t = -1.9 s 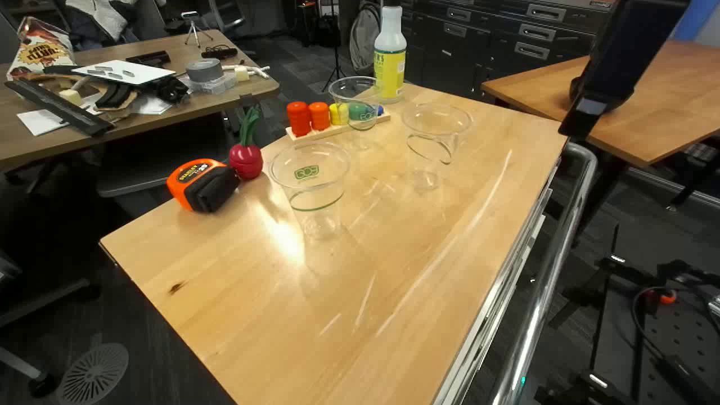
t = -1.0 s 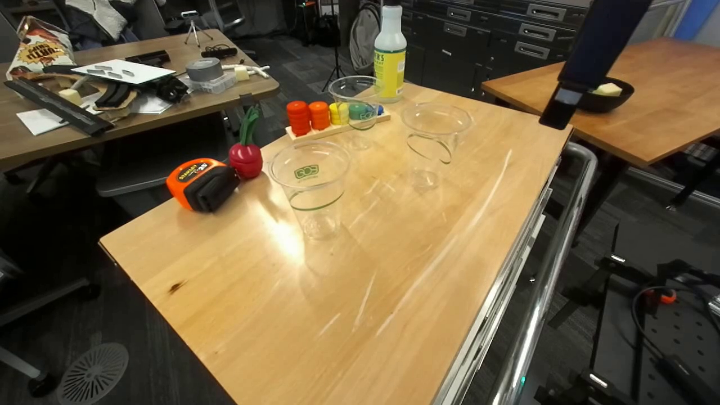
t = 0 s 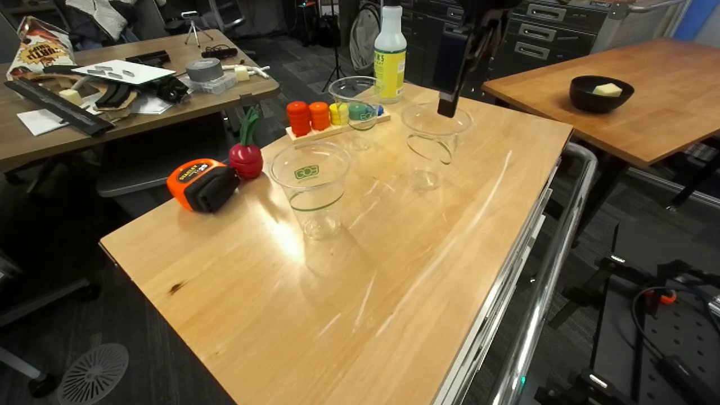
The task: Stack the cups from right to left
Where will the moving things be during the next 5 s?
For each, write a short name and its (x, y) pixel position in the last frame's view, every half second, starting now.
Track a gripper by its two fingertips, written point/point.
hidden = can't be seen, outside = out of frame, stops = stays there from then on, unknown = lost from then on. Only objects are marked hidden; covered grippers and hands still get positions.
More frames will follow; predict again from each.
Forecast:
clear plastic cup: (432, 142) (432, 142) (431, 141) (437, 131) (424, 90) (374, 30) (338, 32) (325, 35) (338, 41) (352, 46) (359, 68)
gripper: (473, 85)/(447, 114) (459, 105)/(437, 128) (445, 120)/(438, 125) (450, 124)/(448, 125) (447, 73)/(445, 73) outside (344, 1)/(342, 1) outside (364, 6)/(361, 6) (375, 28)/(373, 29) (376, 52)/(374, 52)

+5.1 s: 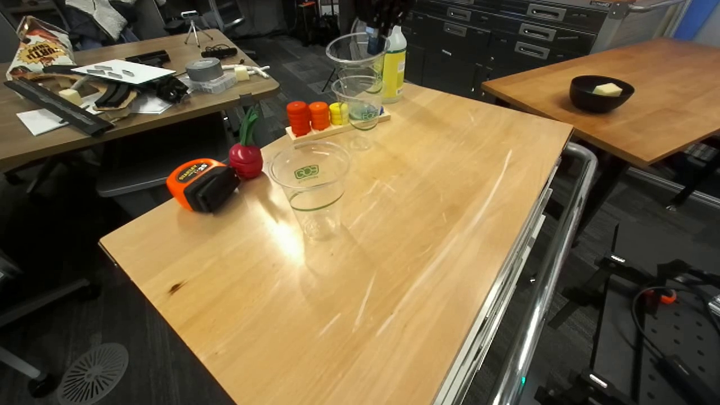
clear plastic cup: (360, 72) (359, 105) (360, 109) (359, 110) (359, 110) (362, 109) (356, 88) (329, 38) (331, 63) (326, 94) (321, 125)
clear plastic cup: (359, 110) (359, 111) (360, 112) (359, 113) (359, 113) (362, 113) (356, 92) (329, 43) (331, 70) (326, 100) (321, 131)
gripper: (377, 56)/(375, 56) (384, 65)/(376, 66) (392, 58)/(364, 59) (397, 68)/(365, 75) (392, 97)/(374, 105) (382, 111)/(379, 112) (376, 92)/(374, 92) (357, 29)/(354, 29) (363, 66)/(360, 66) (346, 87)/(343, 87) (343, 117)/(341, 118)

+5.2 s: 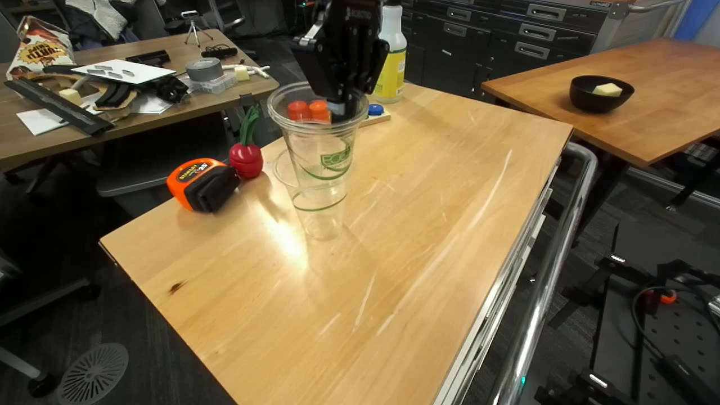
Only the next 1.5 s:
clear plastic cup: (319, 137) (318, 154) (317, 170) (316, 183)
clear plastic cup: (319, 143) (318, 159) (317, 174) (316, 187)
gripper: (345, 135)/(343, 135) (344, 140)/(321, 151) (351, 113)/(308, 133) (385, 66)/(340, 84)

